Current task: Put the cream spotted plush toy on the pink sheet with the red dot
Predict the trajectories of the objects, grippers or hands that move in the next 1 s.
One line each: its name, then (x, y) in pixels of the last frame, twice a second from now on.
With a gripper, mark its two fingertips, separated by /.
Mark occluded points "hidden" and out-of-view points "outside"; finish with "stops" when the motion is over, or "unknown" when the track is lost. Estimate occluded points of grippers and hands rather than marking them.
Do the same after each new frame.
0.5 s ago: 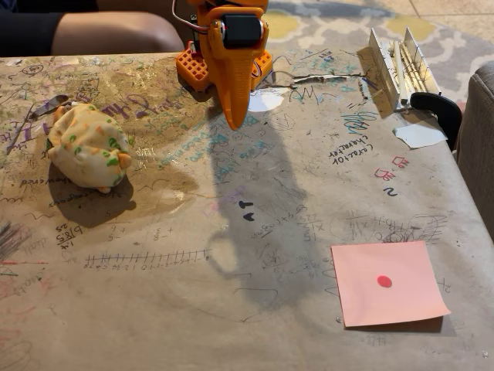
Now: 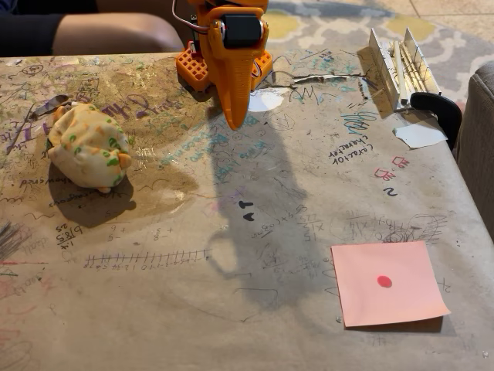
orange robot gripper: (235, 130)/(235, 127) (235, 130)/(235, 127) (144, 105)/(154, 104)

